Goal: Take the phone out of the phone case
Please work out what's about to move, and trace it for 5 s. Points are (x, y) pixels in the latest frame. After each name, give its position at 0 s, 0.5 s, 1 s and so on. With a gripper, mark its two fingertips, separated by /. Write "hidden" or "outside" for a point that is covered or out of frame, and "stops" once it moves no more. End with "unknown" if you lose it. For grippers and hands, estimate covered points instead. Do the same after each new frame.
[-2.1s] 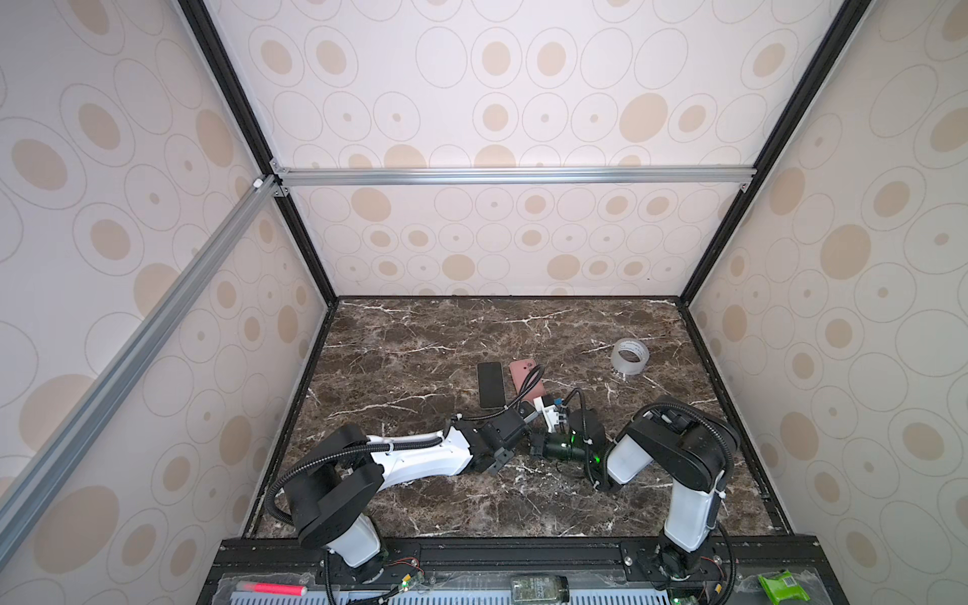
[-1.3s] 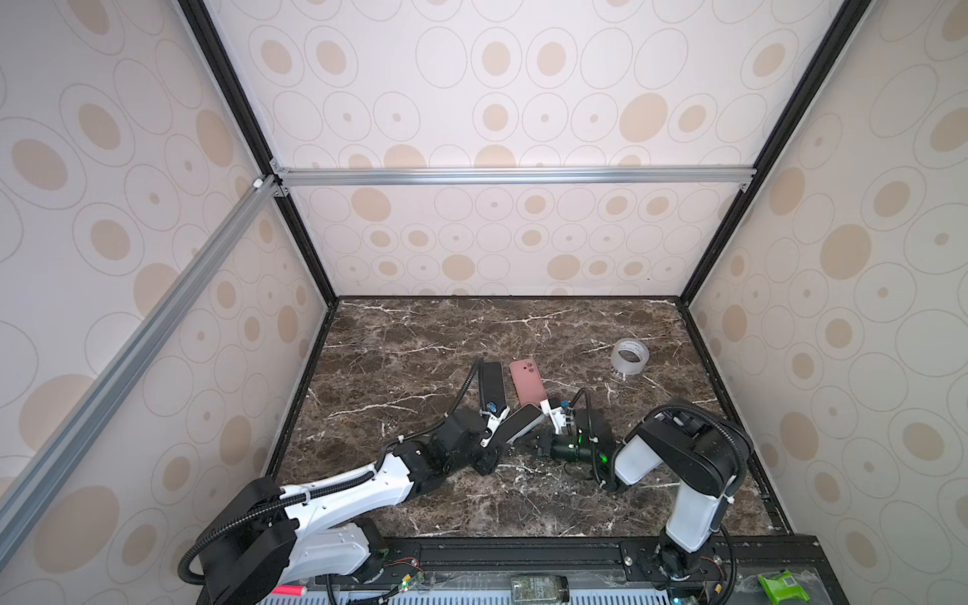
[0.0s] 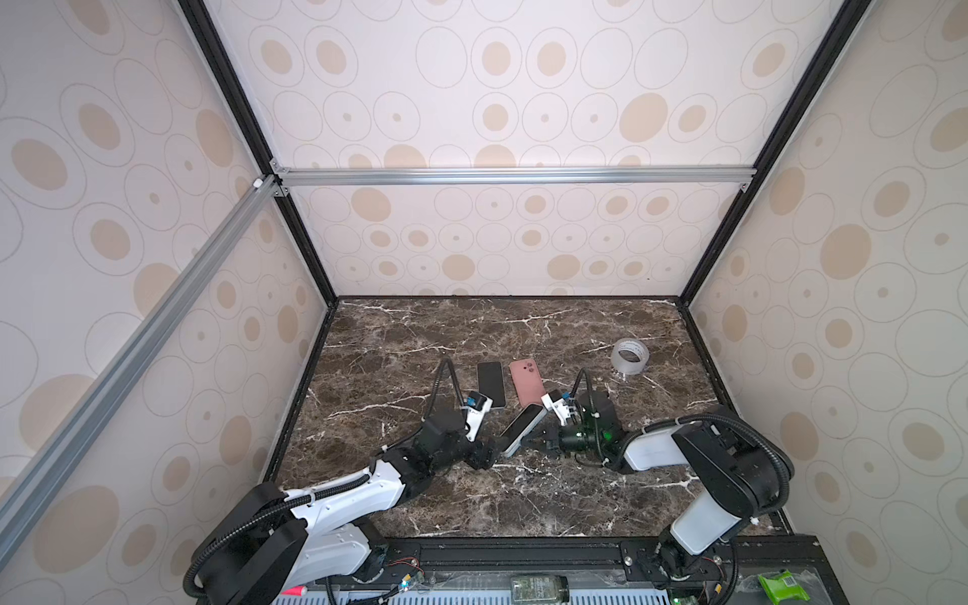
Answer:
robot's left gripper: (482, 425)/(506, 440) (483, 427)/(500, 430) (493, 436)/(504, 439) (499, 436)/(509, 439) (502, 435)/(513, 439) (502, 435)/(512, 438) (492, 430)/(507, 434) (483, 445)/(500, 441) (490, 446)/(503, 440) (492, 445)/(505, 440) (483, 437)/(497, 430)

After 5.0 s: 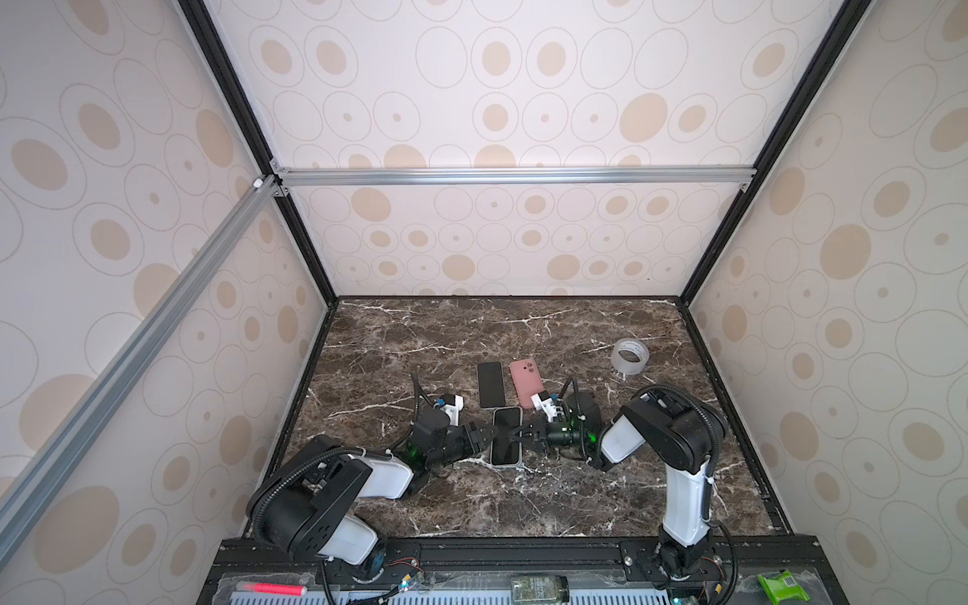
black phone: (507, 437) (507, 427) (507, 419) (508, 415) (509, 411) (510, 402) (514, 383) (518, 385) (520, 386) (526, 392) (531, 399)
light blue phone case: (507, 437) (507, 427) (507, 419) (508, 415) (509, 411) (510, 402) (514, 383) (518, 385) (520, 386) (526, 392) (531, 399)
robot's left gripper: (483, 437)/(497, 430) (484, 431)/(496, 425) (493, 423)/(501, 420) (502, 415)/(506, 415) (503, 413)/(505, 413) (505, 404)/(506, 404) (509, 383)/(510, 385) (514, 387)/(514, 389) (516, 388)/(516, 391) (516, 385)/(516, 387) (525, 396)/(525, 399)
robot's right gripper: (508, 436)/(509, 438) (508, 429)/(509, 431) (510, 420)/(510, 422) (511, 416)/(511, 417) (513, 413)/(512, 413) (521, 408)/(520, 406) (546, 412)/(548, 399) (543, 416)/(546, 403) (540, 416)/(544, 404) (535, 413)/(539, 403) (532, 400)/(536, 390)

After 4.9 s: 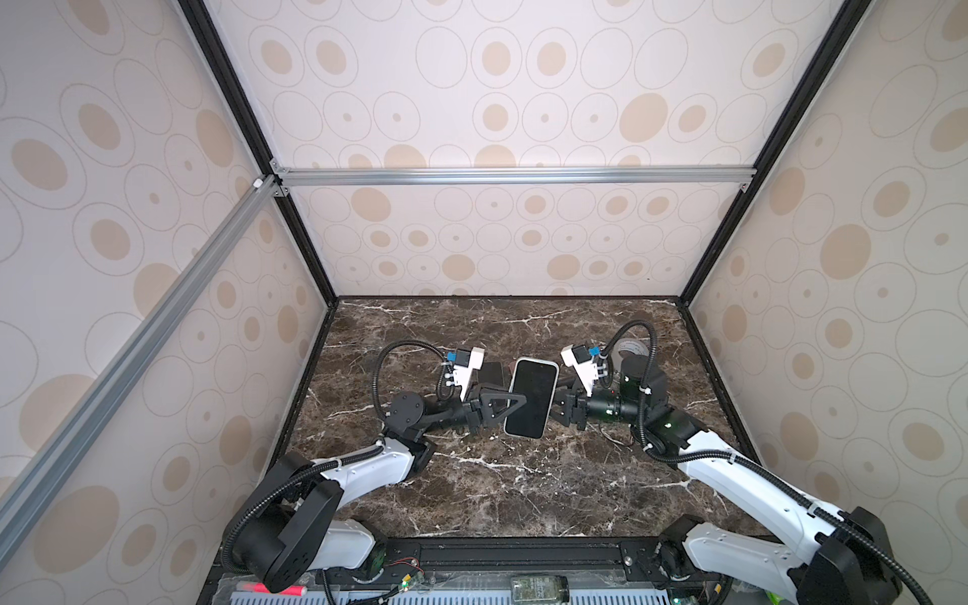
black phone: (531, 398) (516, 381) (521, 369) (522, 366) (521, 364) (521, 358) (522, 359) (524, 364) (524, 368) (526, 386) (518, 410)
light blue phone case: (531, 398) (516, 381) (521, 369) (522, 366) (521, 364) (521, 358) (522, 359) (524, 364) (524, 368) (526, 386) (518, 410)
robot's left gripper: (524, 394)/(524, 397) (510, 380)/(510, 382) (514, 363)/(513, 367) (515, 365)/(514, 368) (516, 365)/(515, 368) (516, 360)/(515, 363) (518, 361)/(517, 364) (521, 366)/(520, 369) (519, 369)/(518, 372) (522, 384)/(522, 386) (516, 389)/(520, 396)
robot's right gripper: (533, 400)/(538, 391) (546, 407)/(551, 393) (543, 416)/(547, 392) (537, 409)/(541, 384) (534, 407)/(538, 384) (535, 400)/(541, 380) (537, 396)/(543, 379) (539, 379)/(543, 364) (539, 369)/(541, 355) (536, 378)/(537, 376) (526, 405)/(526, 404)

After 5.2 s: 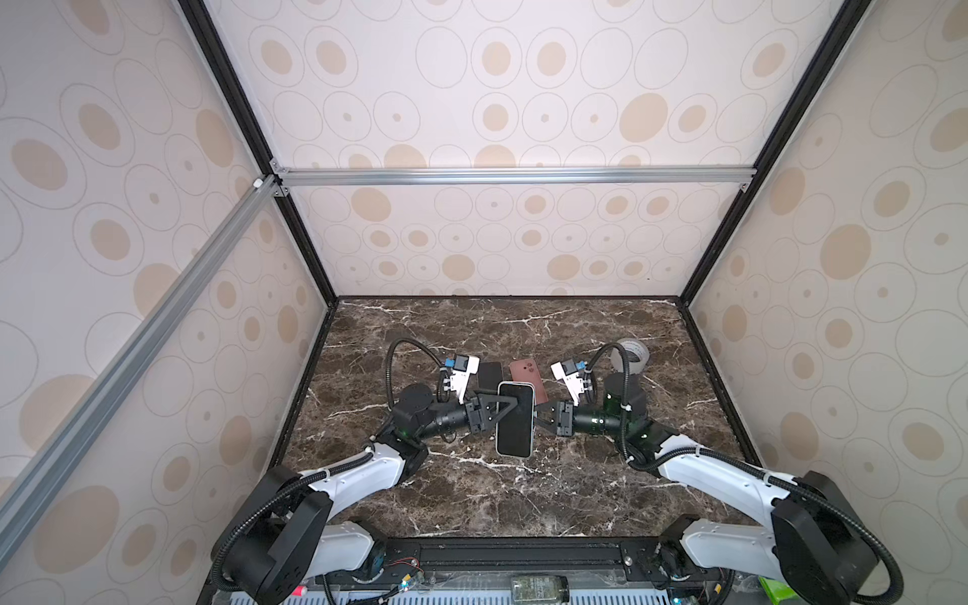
black phone: (514, 419) (513, 439) (519, 440) (519, 440) (519, 440) (518, 440) (515, 439) (512, 437) (508, 435) (505, 430) hidden
light blue phone case: (514, 419) (513, 439) (519, 440) (519, 440) (520, 440) (520, 440) (522, 440) (523, 440) (525, 440) (531, 436) (536, 444)
robot's left gripper: (511, 397)/(517, 403) (499, 417)/(515, 420) (501, 419)/(527, 426) (511, 427)/(536, 436) (509, 436)/(534, 447) (509, 442)/(533, 453) (509, 434)/(528, 444) (511, 432)/(521, 437) (507, 435)/(510, 437) (494, 416)/(497, 418) (489, 416)/(492, 417)
robot's right gripper: (525, 412)/(525, 412) (521, 433)/(522, 433) (529, 435)/(529, 436) (530, 437)/(531, 437) (530, 437)/(531, 438) (531, 436)/(532, 437) (531, 433)/(532, 434) (531, 434)/(532, 434) (532, 436)/(533, 437) (539, 425)/(540, 425) (550, 433)/(551, 433)

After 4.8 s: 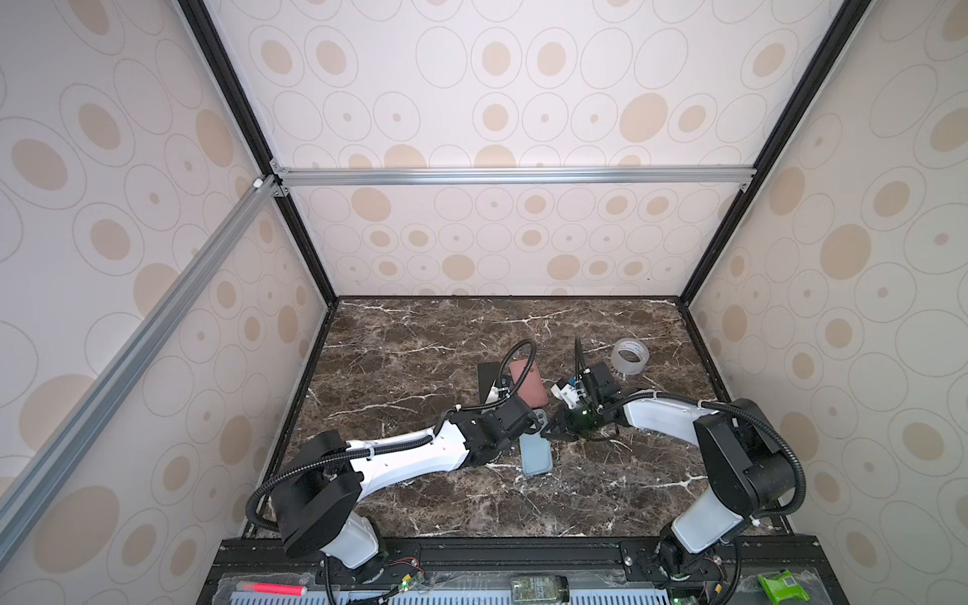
robot's left gripper: (490, 416)/(493, 417) (491, 415)/(495, 416) (491, 435)/(495, 436) (492, 439)/(496, 439) (490, 440)/(497, 441) (492, 440)/(505, 443) (498, 434)/(516, 436) (439, 383)/(480, 378) (351, 400)/(393, 387) (348, 397)/(391, 384) (367, 384)/(408, 374)
robot's right gripper: (542, 435)/(543, 435) (546, 435)/(550, 437) (553, 420)/(580, 429) (590, 406)/(622, 418) (591, 408)/(624, 421) (590, 409)/(623, 422) (598, 409)/(633, 423) (626, 391)/(667, 403) (625, 389)/(666, 391) (603, 392)/(642, 389) (523, 421)/(553, 400)

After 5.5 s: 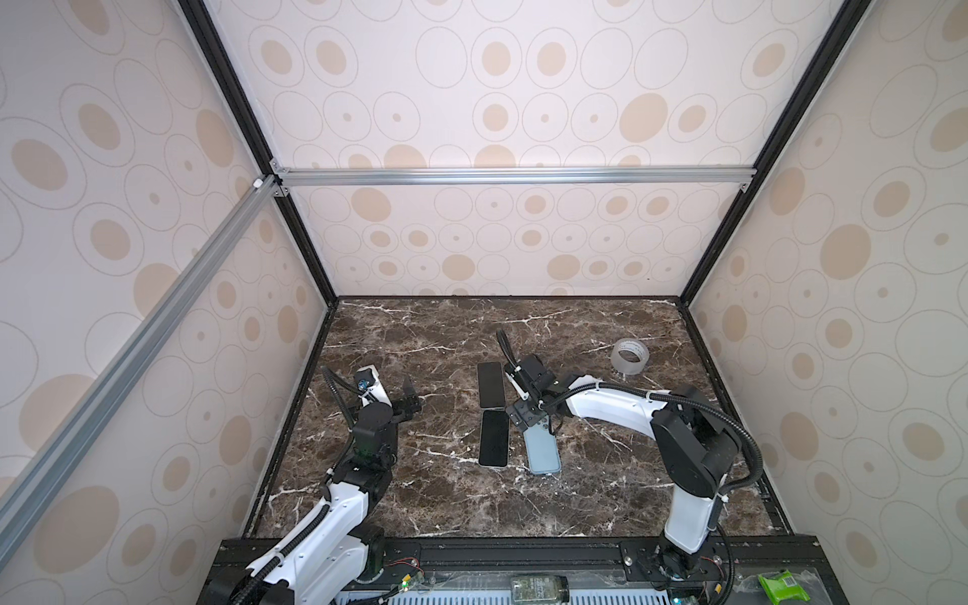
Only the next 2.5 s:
robot's right gripper: (515, 416)/(544, 394) (513, 418)/(540, 395) (509, 417)/(536, 394) (593, 379)/(632, 371) (618, 381)/(656, 380) (611, 381)/(647, 380)

